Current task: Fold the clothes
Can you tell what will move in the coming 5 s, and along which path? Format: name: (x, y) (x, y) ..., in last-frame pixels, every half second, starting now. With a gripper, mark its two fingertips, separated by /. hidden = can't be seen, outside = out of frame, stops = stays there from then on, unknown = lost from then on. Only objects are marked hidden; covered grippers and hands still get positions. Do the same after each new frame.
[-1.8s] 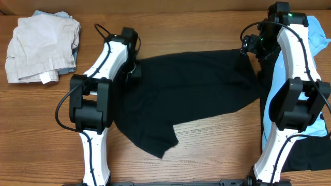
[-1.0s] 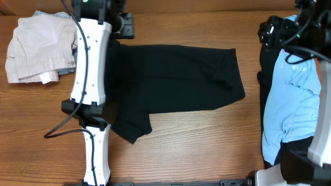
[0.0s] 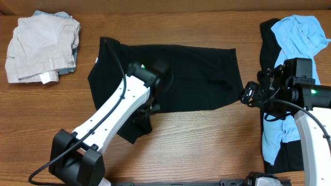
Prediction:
robot's left gripper: (130, 119)/(144, 114) (132, 149)/(145, 141) (126, 136)/(135, 130) (123, 143)/(135, 135) (129, 143)/(129, 143) (123, 119)/(123, 119) (105, 116)/(105, 116) (105, 115)/(105, 114) (102, 119)/(102, 119) (96, 85)/(96, 85) (97, 78)/(112, 72)
robot's right gripper: (240, 97)/(265, 107) (238, 93)/(262, 103) (236, 86)/(258, 96) (236, 84)/(257, 94) (234, 87)/(250, 95) (223, 96)/(238, 102) (226, 96)/(239, 102) (228, 106)/(231, 107) (245, 118)/(245, 118) (243, 88)/(243, 88) (234, 87)/(244, 92)

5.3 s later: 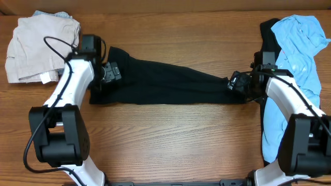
black t-shirt: (157, 84) (159, 85) (170, 87) (164, 86) (159, 85) (159, 85) (159, 86) (158, 88) (157, 85) (197, 91) (204, 94)
robot's left gripper: (92, 85)/(115, 76) (91, 71)/(115, 62) (94, 75)/(119, 67) (95, 72)/(119, 64) (94, 73)/(119, 66) (109, 82)/(131, 83) (122, 81)/(137, 83) (123, 87)/(123, 87) (143, 77)/(143, 77) (190, 77)/(192, 77) (191, 81)/(214, 89)
robot's right gripper: (230, 85)/(251, 96) (232, 91)/(238, 94) (253, 91)/(253, 91) (206, 74)/(206, 74) (162, 83)/(180, 82) (189, 80)/(210, 82) (200, 79)/(221, 83) (204, 70)/(212, 71) (199, 82)/(199, 82) (227, 68)/(229, 69) (247, 65)/(252, 68)

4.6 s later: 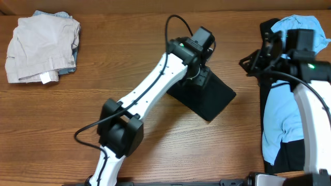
black t-shirt: (202, 93) (205, 94) (206, 95) (205, 94) (204, 94) (204, 94) (204, 94) (208, 101) (212, 110) (217, 118) (217, 119)
robot's left gripper: (189, 77)/(204, 82) (195, 82)/(217, 89) (212, 101)/(234, 111) (210, 93)/(234, 102) (174, 41)/(202, 45) (156, 45)/(184, 47) (156, 44)/(184, 46) (155, 46)/(182, 48) (153, 47)/(180, 49) (167, 56)/(193, 65) (196, 90)/(211, 110)
robot's right gripper: (241, 63)/(245, 65) (247, 65)/(252, 68) (259, 68)/(264, 70) (265, 67)/(270, 70) (242, 72)/(250, 76) (217, 93)/(223, 97) (218, 92)/(224, 96) (225, 110)/(225, 110) (224, 134)/(227, 136) (228, 101)/(246, 114) (266, 63)/(285, 82)

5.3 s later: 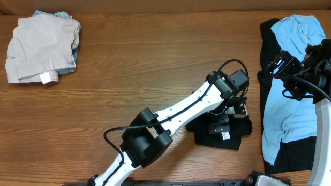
black t-shirt: (217, 119) (198, 98) (174, 84) (147, 76) (140, 74) (133, 71) (125, 71) (77, 43) hidden hidden hidden
robot's left gripper: (212, 108)/(217, 131) (200, 96)/(206, 118) (131, 72)/(152, 79) (130, 62)/(151, 69) (135, 68)/(155, 77) (139, 77)/(151, 82) (137, 77)/(138, 77) (96, 17)/(96, 17) outside (15, 26)/(16, 26) outside

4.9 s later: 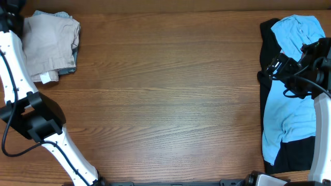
robot's left gripper: outside outside (39, 34)/(44, 35) (74, 42)/(98, 41) (115, 17)/(144, 15) (141, 23)/(169, 25) stops
robot's right gripper: (265, 66)/(287, 82) (265, 66)/(286, 82) (264, 66)/(286, 82) (265, 66)/(288, 80) (278, 65)/(308, 76) (284, 80)/(321, 88) (280, 80)/(315, 86) (264, 71)/(299, 70) (228, 104)/(256, 97) (230, 107)/(257, 103) (232, 107)/(259, 103)

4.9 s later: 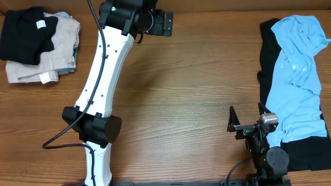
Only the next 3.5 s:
robot's left gripper: (141, 23)/(169, 25) (137, 22)/(165, 25) (89, 56)/(118, 59) (95, 102)/(122, 107) (93, 107)/(120, 111) stops

